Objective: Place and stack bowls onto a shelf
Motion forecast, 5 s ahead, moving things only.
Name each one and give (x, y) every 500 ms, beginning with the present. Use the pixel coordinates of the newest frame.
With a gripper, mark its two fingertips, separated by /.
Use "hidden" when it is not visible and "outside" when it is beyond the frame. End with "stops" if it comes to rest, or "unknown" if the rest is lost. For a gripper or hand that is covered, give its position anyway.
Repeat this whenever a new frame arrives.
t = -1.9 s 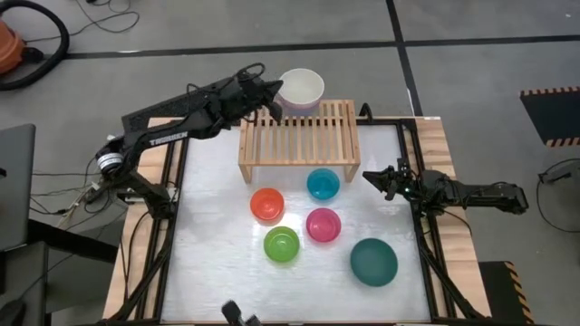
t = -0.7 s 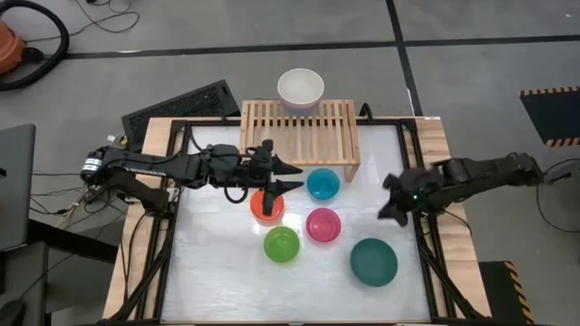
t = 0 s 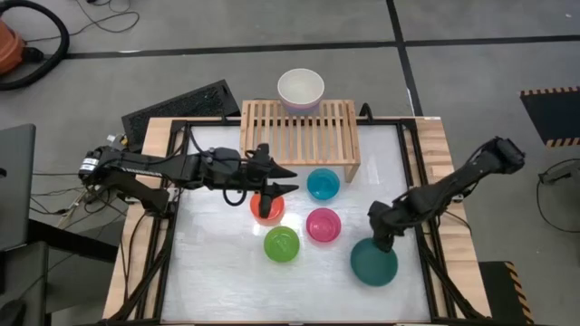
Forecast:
dark teal bowl: (373, 262) (371, 263) (353, 231) (325, 195) (303, 181) (299, 185) (301, 191) (297, 187) (300, 175) (297, 138) (290, 89)
robot's left gripper: (298, 175)/(299, 186) (294, 179)/(296, 189) (280, 186)/(279, 197) (279, 161)/(276, 171) (278, 167)/(272, 174) (277, 186)/(270, 192) (279, 194)/(275, 195) (276, 195)/(276, 195) (281, 185)/(281, 185) (284, 170)/(284, 170) (280, 109)/(280, 109)
robot's right gripper: (378, 243)/(386, 229) (376, 251)/(377, 250) (364, 232)/(364, 232) (334, 181)/(334, 181) (309, 170)/(309, 170) (308, 173)/(309, 172) (309, 179)/(309, 179) (303, 184)/(306, 178) (308, 169)/(314, 157) (299, 130)/(303, 118) (354, 119)/(361, 108)

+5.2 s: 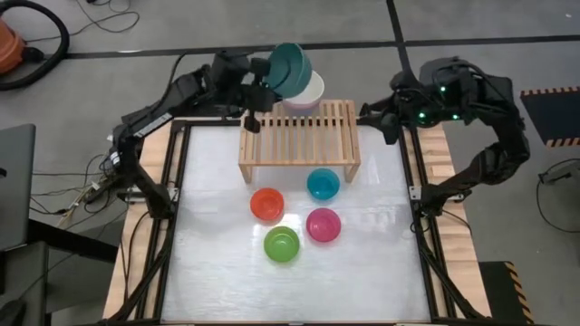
dark teal bowl: (289, 71) (294, 72) (297, 73) (297, 79) (301, 85) stops
orange bowl: (266, 204) (266, 204) (266, 204) (266, 204) (266, 204) (266, 204) (266, 204) (267, 204) (267, 203) (269, 194) (272, 174)
robot's left gripper: (282, 98)/(282, 98) (296, 81)/(296, 81) (289, 96)/(289, 96) (287, 100)/(287, 100) (291, 92)/(289, 99) (286, 72)/(285, 82) (224, 125)/(221, 134) (236, 199)/(234, 207) (258, 216)/(255, 224) (262, 220)/(259, 226) (271, 201)/(269, 208)
robot's right gripper: (360, 120)/(367, 109) (361, 126)/(370, 115) (362, 125)/(370, 115) (362, 125)/(370, 115) (362, 125)/(370, 115) (353, 107)/(364, 96) (345, 167)/(351, 154) (361, 214)/(368, 202) (365, 219)/(373, 207) stops

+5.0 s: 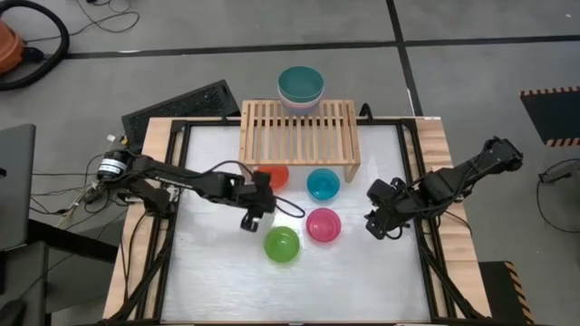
lime green bowl: (282, 244) (282, 244) (282, 244) (282, 244) (282, 244) (282, 244) (282, 244) (282, 244) (282, 244) (267, 246) (268, 246)
robot's left gripper: (271, 201)/(269, 208) (273, 184)/(273, 191) (280, 209)/(278, 217) (276, 188)/(275, 196) (273, 176)/(273, 184) (278, 217)/(276, 223) (282, 212)/(281, 217) (267, 207)/(266, 213) (235, 194)/(236, 197) (225, 206)/(225, 206) (219, 202)/(219, 202)
robot's right gripper: (364, 218)/(372, 207) (363, 217)/(371, 206) (363, 217)/(371, 206) (363, 216)/(371, 205) (362, 217)/(370, 206) (361, 217)/(369, 206) (362, 219)/(369, 207) (313, 201)/(314, 199) (284, 208)/(284, 208) (280, 206)/(280, 206) (271, 187)/(271, 187)

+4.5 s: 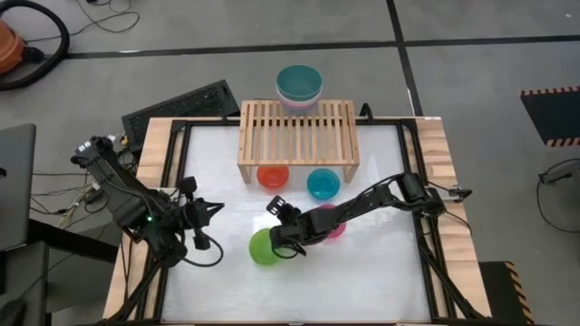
orange bowl: (273, 174) (273, 174) (273, 175) (274, 178) (275, 179) (275, 185) (276, 195) (277, 199) stops
robot's left gripper: (225, 206)/(225, 206) (219, 202)/(219, 202) (218, 200)/(218, 200) (218, 200)/(218, 200) (218, 198)/(218, 198) (218, 198)/(218, 198) (218, 199)/(218, 199) (222, 202)/(222, 203) (249, 213)/(249, 223) (266, 209)/(261, 220) (269, 211)/(262, 220)
robot's right gripper: (280, 206)/(280, 206) (271, 187)/(271, 187) (273, 182)/(273, 182) (273, 200)/(273, 200) (276, 191)/(276, 191) (275, 189)/(275, 189) (278, 206)/(278, 206) (277, 204)/(276, 203) (347, 178)/(348, 176) (375, 181)/(376, 177) (379, 195)/(380, 191)

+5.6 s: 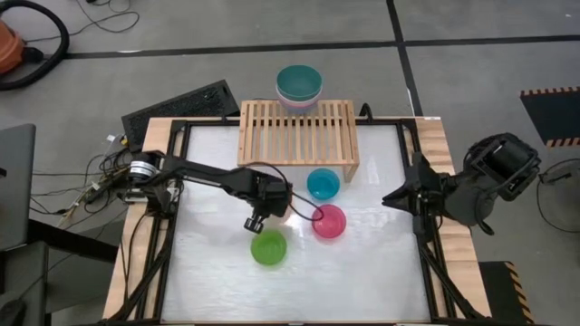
orange bowl: (275, 201) (285, 173) (294, 146) (299, 136) stops
robot's left gripper: (271, 211)/(271, 211) (300, 174)/(300, 174) (301, 155)/(301, 155) (300, 156)/(300, 156) (302, 149)/(301, 155) (310, 132)/(309, 142) (304, 179)/(299, 189) (322, 219)/(315, 226) (324, 237)/(316, 243) (330, 233)/(324, 240) (327, 230)/(322, 237)
robot's right gripper: (383, 204)/(383, 200) (383, 202)/(383, 198) (383, 202)/(383, 198) (383, 202)/(383, 198) (383, 202)/(383, 198) (383, 203)/(383, 198) (384, 205)/(384, 201) (383, 205)/(383, 201) (373, 217)/(374, 213) (381, 221)/(381, 217) (385, 225)/(385, 221)

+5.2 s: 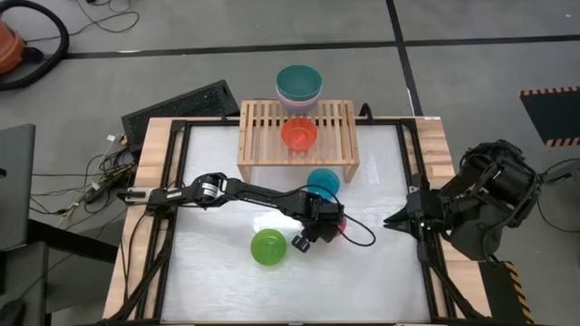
pink bowl: (329, 221) (331, 217) (333, 196) (312, 140) (301, 124) (300, 129) stops
robot's left gripper: (322, 233)/(319, 237) (322, 238)/(322, 238) (326, 217)/(326, 217) (309, 158)/(309, 158) (300, 138)/(300, 138) (298, 143)/(298, 143) (296, 145)/(296, 145) (297, 145)/(297, 145) (299, 144)/(297, 149) (305, 136)/(302, 144) (321, 182)/(317, 189)
robot's right gripper: (385, 225)/(385, 221) (388, 225)/(388, 220) (402, 205)/(401, 201) (401, 197)/(400, 193) stops

